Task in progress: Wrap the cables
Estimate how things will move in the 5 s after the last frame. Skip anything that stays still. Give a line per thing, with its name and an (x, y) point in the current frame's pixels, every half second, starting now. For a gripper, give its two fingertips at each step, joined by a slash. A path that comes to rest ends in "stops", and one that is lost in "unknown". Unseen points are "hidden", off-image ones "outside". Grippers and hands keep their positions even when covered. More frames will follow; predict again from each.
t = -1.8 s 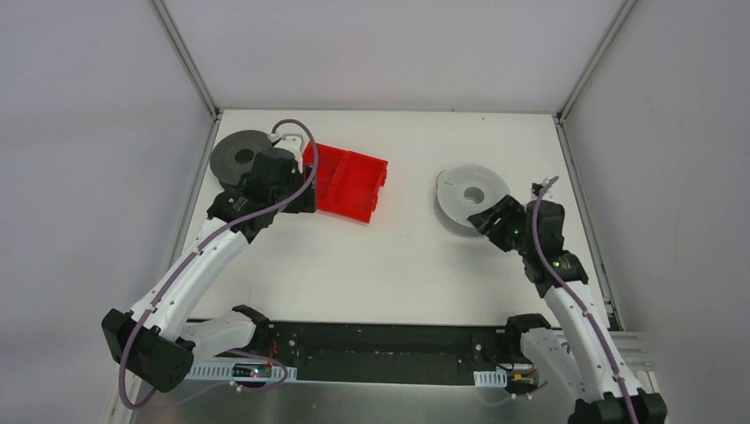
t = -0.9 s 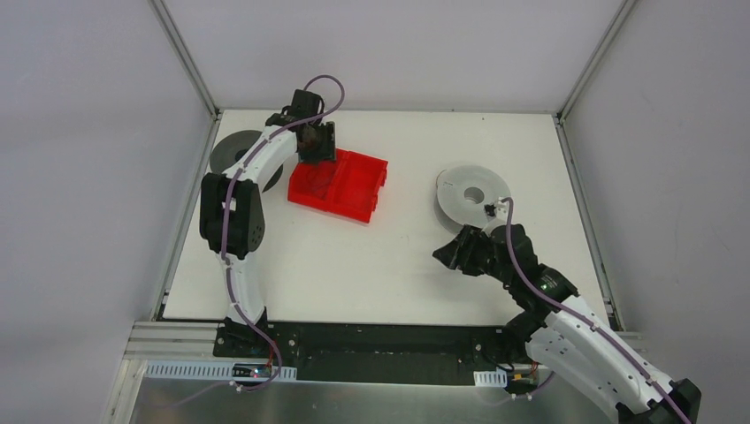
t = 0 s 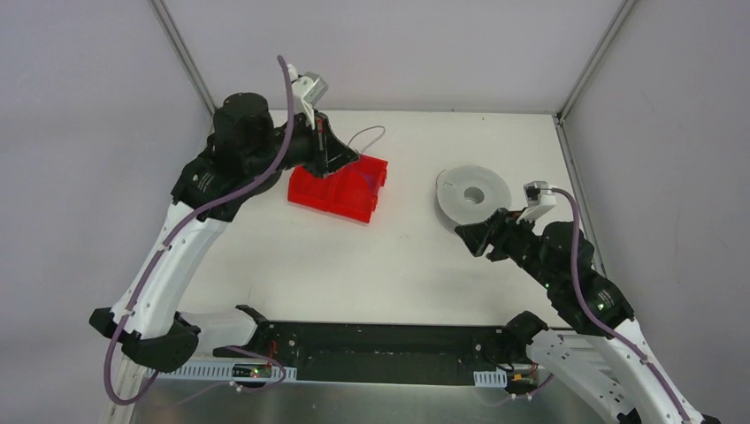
dark grey spool: hidden (246, 162) (246, 162) (246, 162) (246, 162) (246, 162) (246, 162) (246, 162) (233, 169) (235, 181) (278, 201)
thin dark cable: (366, 158) (368, 239) (368, 255) (368, 255) (371, 253) (380, 253) (392, 254) stops
robot's left gripper: (359, 152)/(359, 152) (362, 235)/(367, 236) (299, 206)/(319, 205) (247, 223)/(270, 211) (231, 225)/(253, 204) (227, 210)/(242, 185) (232, 203)/(240, 179) (237, 195)/(243, 173) (239, 165)/(239, 164) (224, 179)/(224, 179) (278, 204)/(278, 204)
robot's right gripper: (458, 227)/(475, 225) (453, 242)/(467, 243) (411, 246)/(426, 247) (323, 262)/(335, 253) (331, 263)/(339, 257) (345, 264)/(345, 264) (367, 268)/(367, 268) (370, 271)/(370, 271) (367, 271)/(367, 271) (375, 266)/(375, 266) (393, 259)/(393, 259)

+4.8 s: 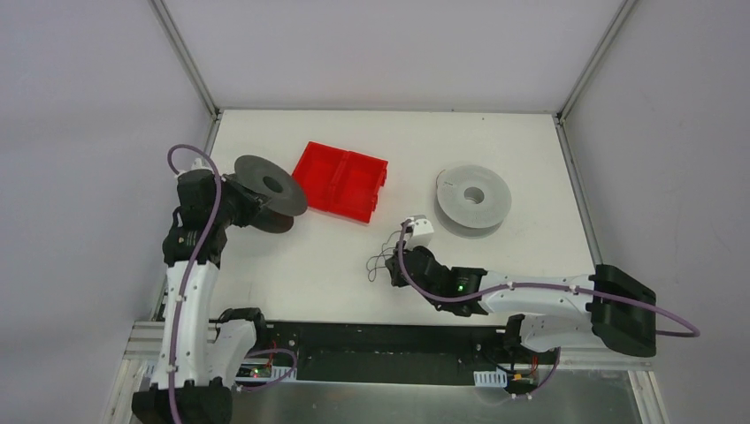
dark grey spool: (267, 193) (302, 218) (331, 238) (336, 238) (337, 237) (337, 237) (340, 234) stops
thin dark cable: (389, 258) (398, 258) (407, 257) (402, 256) (396, 253) (389, 251) (389, 251) (389, 252) (389, 251) (390, 251) (414, 252)
robot's left gripper: (268, 196)/(268, 196) (311, 239)/(311, 239) (337, 248)/(337, 248) (332, 245)/(340, 246) (347, 238)/(362, 244) (375, 234)/(388, 243) (381, 236)/(381, 236) (367, 250)/(367, 250) (363, 254)/(363, 254) (353, 243)/(354, 244) (311, 218)/(327, 224)
robot's right gripper: (387, 261)/(387, 261) (412, 254)/(412, 254) (446, 240)/(446, 240) (430, 239)/(430, 239) (402, 228)/(402, 228) (383, 220)/(383, 220) (384, 227)/(387, 227) (408, 220)/(420, 210) (374, 245)/(381, 228) (373, 227)/(373, 227) (404, 224)/(404, 224)

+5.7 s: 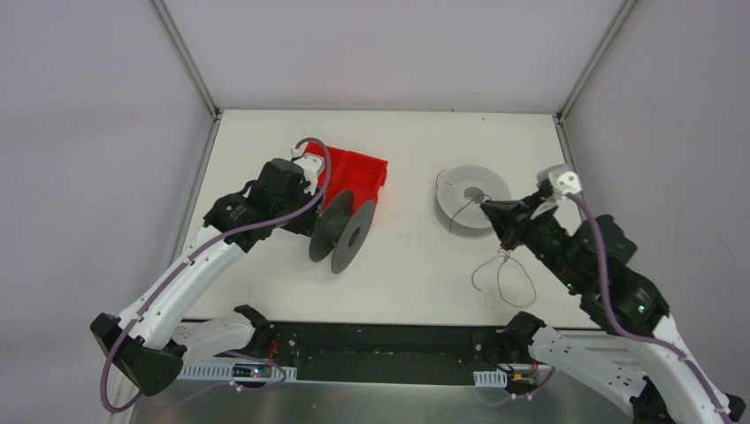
dark grey spool: (342, 232) (343, 232) (349, 241) (351, 242) (353, 240) (355, 239) (356, 238) (357, 238) (358, 237) (359, 237) (362, 233)
thin dark cable: (497, 257) (472, 259) (469, 260) (453, 257) stops
robot's left gripper: (302, 215)/(318, 222) (317, 226)/(324, 230) (327, 232)/(328, 232) (321, 225)/(331, 230) (319, 207)/(337, 214) (324, 211)/(339, 217) (328, 216)/(340, 220) (330, 217)/(340, 220) (332, 214)/(342, 218) (332, 215)/(343, 218) (340, 218)/(341, 218)
robot's right gripper: (483, 201)/(483, 201) (425, 215)/(425, 215) (403, 206)/(403, 206) (369, 190)/(369, 190) (351, 201)/(351, 201) (356, 205)/(356, 205) stops

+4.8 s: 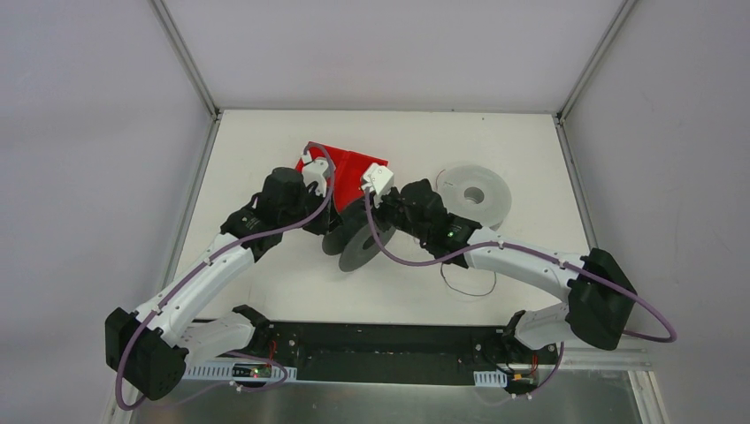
dark grey spool: (359, 233) (368, 233) (378, 234) (388, 234) (388, 234) (386, 232) (391, 233) (399, 233) (400, 234) (370, 252) (367, 249)
robot's left gripper: (339, 217)/(341, 218) (339, 217)/(342, 218) (331, 215)/(343, 219) (334, 216)/(346, 220) (334, 200)/(349, 205) (355, 200)/(365, 205) (360, 213)/(371, 220) (368, 192)/(379, 204) (380, 212)/(380, 212) (354, 230)/(354, 230) (350, 226)/(356, 230)
robot's right gripper: (361, 204)/(361, 204) (358, 204)/(358, 204) (363, 214)/(363, 214) (370, 217)/(370, 217) (383, 201)/(383, 201) (450, 210)/(450, 210) (454, 228)/(454, 228) (448, 225)/(448, 225) (453, 223)/(453, 223) (413, 200)/(413, 200) (374, 203)/(374, 203)

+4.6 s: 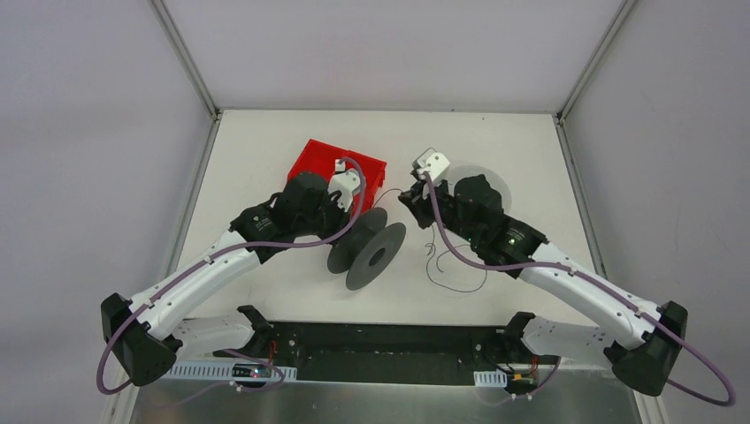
dark grey spool: (367, 248) (367, 249) (367, 249) (367, 249) (366, 249) (365, 249) (364, 249) (350, 249) (334, 241) (330, 235) (319, 223)
thin dark cable: (443, 253) (443, 259) (443, 260) (443, 260) (442, 261) (441, 261) (441, 261) (433, 265) (424, 263) (415, 260) (405, 260)
robot's left gripper: (353, 229)/(353, 229) (346, 223)/(355, 229) (341, 219)/(356, 227) (347, 222)/(360, 229) (349, 225)/(357, 230) (353, 227)/(357, 230) (355, 229)/(355, 229) (338, 231)/(338, 231) (319, 221)/(319, 221) (313, 219)/(313, 219) (296, 206)/(296, 206)
robot's right gripper: (401, 195)/(401, 195) (373, 207)/(373, 207) (375, 214)/(375, 214) (375, 214)/(375, 214) (377, 218)/(377, 218) (380, 216)/(380, 216) (380, 213)/(381, 212) (391, 246)/(402, 227) (389, 266)/(398, 245) (380, 261)/(387, 240) (369, 253)/(370, 250)

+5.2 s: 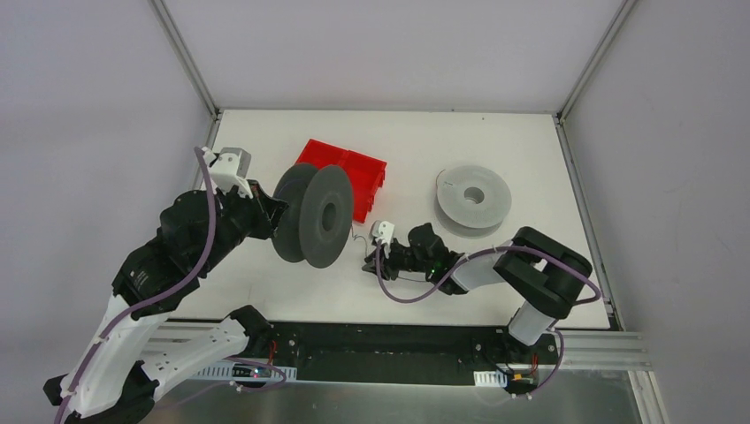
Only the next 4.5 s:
dark grey spool: (313, 216) (312, 210) (312, 204) (303, 190) (310, 210) (321, 247) (338, 266) (342, 253) (341, 235) (330, 219)
thin dark cable: (401, 260) (397, 261) (393, 262) (385, 273) (388, 273) (403, 266) (410, 256) (415, 273) (396, 282) (389, 271)
robot's left gripper: (287, 201)/(288, 201) (287, 197)/(287, 197) (280, 190)/(281, 190) (268, 175)/(268, 175) (306, 193)/(306, 193) (311, 218)/(311, 219) (331, 240)/(331, 240) (325, 223)/(325, 224) (316, 215)/(317, 215) (299, 208)/(299, 208)
robot's right gripper: (362, 265)/(364, 260) (366, 265)/(375, 247) (343, 247)/(353, 227) (346, 283)/(346, 283) (341, 268)/(341, 268) (379, 227)/(379, 227) (390, 200)/(390, 200) (394, 256)/(394, 256) (381, 269)/(382, 268) (371, 290)/(371, 288)

